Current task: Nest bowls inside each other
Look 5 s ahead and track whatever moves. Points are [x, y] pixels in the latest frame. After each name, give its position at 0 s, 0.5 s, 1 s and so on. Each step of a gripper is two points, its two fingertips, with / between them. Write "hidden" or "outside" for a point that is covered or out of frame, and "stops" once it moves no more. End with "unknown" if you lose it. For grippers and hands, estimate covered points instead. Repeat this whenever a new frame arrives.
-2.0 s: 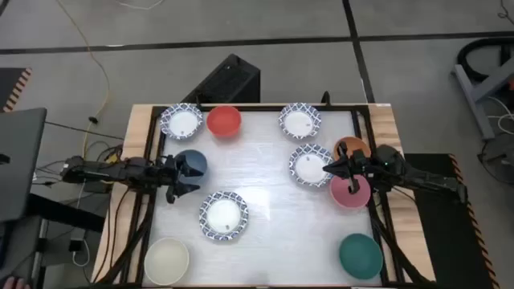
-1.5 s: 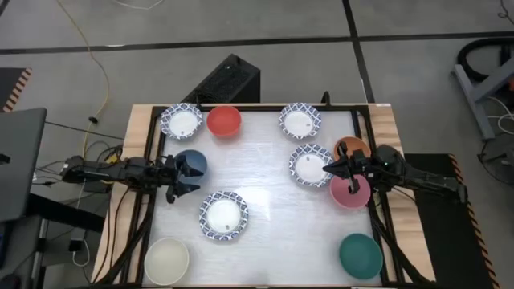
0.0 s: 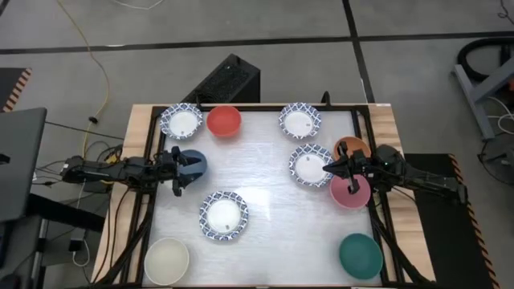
blue patterned paper plate: [312, 165] [312, 165] [312, 165] [312, 165] [312, 165] [312, 165] [312, 165] [312, 165] [312, 165] [300, 166] [247, 190]
robot's left gripper: [201, 160]/[202, 173] [200, 158]/[201, 170] [198, 154]/[198, 164] [190, 141]/[193, 152] [200, 140]/[206, 155] [191, 135]/[198, 150] stops
robot's right gripper: [322, 170]/[321, 168] [323, 170]/[322, 168] [325, 165]/[325, 163] [339, 133]/[340, 130] [310, 136]/[313, 125] [287, 157]/[289, 143] [294, 176]/[297, 164] [297, 184]/[300, 173] [304, 182]/[306, 174] [292, 183]/[292, 183] [256, 208]/[256, 207]

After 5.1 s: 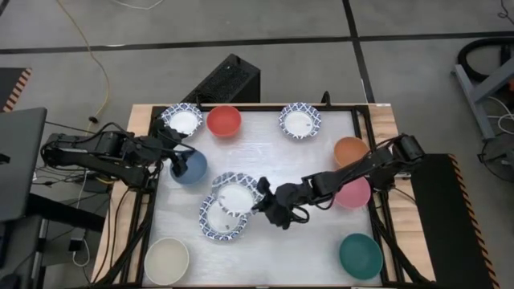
blue patterned paper plate: [236, 194] [228, 204] [223, 209] [227, 207] stops
blue patterned paper plate: [223, 215] [223, 214] [224, 212] [227, 207] stops
robot's left gripper: [189, 135]/[197, 149] [189, 135]/[197, 149] [189, 135]/[197, 149] [189, 135]/[197, 148] [190, 132]/[199, 145] [189, 129]/[199, 142] [183, 114]/[193, 127] [185, 117]/[194, 127] [191, 123]/[198, 134] [186, 127]/[193, 137] [190, 133]/[191, 134]
robot's right gripper: [252, 210]/[252, 210] [240, 219]/[240, 219] [243, 218]/[243, 218] [243, 215]/[242, 214] [244, 215]/[239, 211] [246, 212]/[239, 203] [265, 202]/[259, 191] [275, 200]/[269, 189] stops

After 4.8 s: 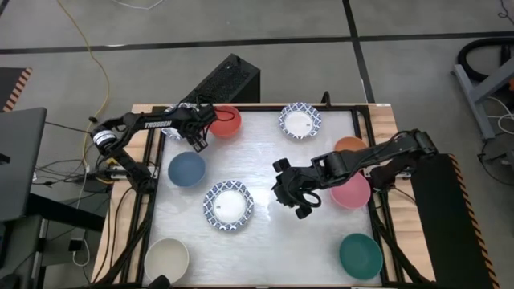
blue patterned paper plate: [181, 121] [185, 120] [198, 109] [211, 134] [225, 160] [229, 170] [230, 176] [231, 180] [231, 177] [231, 177] [225, 189]
robot's left gripper: [188, 131]/[192, 136] [194, 133]/[194, 133] [204, 121]/[204, 121] [208, 137]/[208, 137] [211, 173]/[211, 173] [215, 192]/[215, 192] [215, 194]/[215, 194] [216, 195]/[216, 195] [220, 188]/[217, 197] [216, 180]/[215, 191] [195, 167]/[197, 183]
robot's right gripper: [277, 201]/[272, 190] [276, 196]/[272, 185] [279, 180]/[276, 169] [282, 183]/[277, 172] [276, 202]/[269, 192] [264, 193]/[257, 185] [251, 181]/[245, 176] [251, 181]/[251, 181] [250, 186]/[250, 186] [250, 189]/[250, 188] [243, 198]/[243, 198]

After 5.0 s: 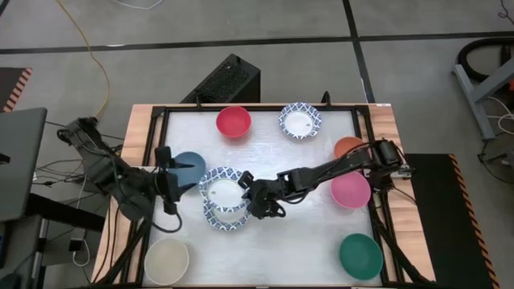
blue patterned paper plate: [225, 189] [229, 199] [228, 203] stops
robot's right gripper: [243, 198]/[243, 198] [249, 203]/[249, 203] [249, 205]/[248, 205] [247, 202]/[244, 201] [247, 204]/[242, 200] [247, 203]/[240, 196] [256, 181]/[252, 173] [286, 138]/[288, 129] [285, 140]/[288, 130] [288, 137]/[290, 128] [286, 133]/[286, 133]

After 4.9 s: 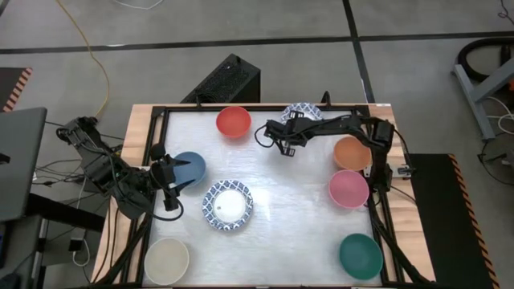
blue patterned paper plate: [302, 120] [279, 127] [245, 161] [230, 187] [229, 191] [227, 194] [226, 199] [228, 204] stops
robot's left gripper: [192, 163]/[195, 179] [192, 163]/[195, 179] [191, 162]/[196, 177] [191, 162]/[195, 177] [191, 162]/[196, 177] [191, 162]/[196, 177] [191, 162]/[195, 178] [195, 168]/[199, 183] [193, 167]/[199, 181] [187, 173]/[192, 186] [188, 174]/[192, 186]
robot's right gripper: [289, 131]/[289, 131] [274, 141]/[274, 141] [252, 176]/[252, 176] [245, 200]/[245, 200] [244, 205]/[244, 205] [242, 205]/[242, 205] [241, 210]/[240, 209] [245, 216]/[238, 209] [244, 217]/[236, 205] [246, 215]/[238, 203] [248, 215]/[241, 202]

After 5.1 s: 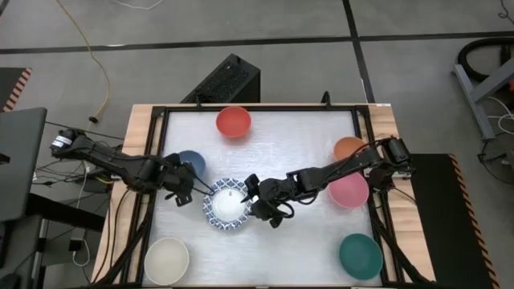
blue bowl: [187, 168] [186, 165] [187, 163] [203, 173] [216, 187] [225, 191] [227, 191] [229, 187] [230, 184] [228, 189] [225, 196]
robot's left gripper: [189, 174]/[192, 186] [189, 176]/[192, 182] [196, 176]/[196, 176] [206, 190]/[206, 190] [209, 207]/[209, 207] [215, 210]/[215, 210] [218, 210]/[218, 210] [222, 203]/[221, 204] [216, 195]/[212, 206] [210, 191]/[206, 203] [205, 190]/[202, 203]
robot's right gripper: [248, 214]/[241, 202] [248, 211]/[241, 198] [248, 206]/[242, 194] [249, 200]/[242, 187] [239, 208]/[232, 195] [241, 212]/[233, 200] [243, 214]/[234, 203] [238, 205]/[237, 205] [235, 205]/[235, 205] [235, 209]/[235, 209] [233, 215]/[232, 215]

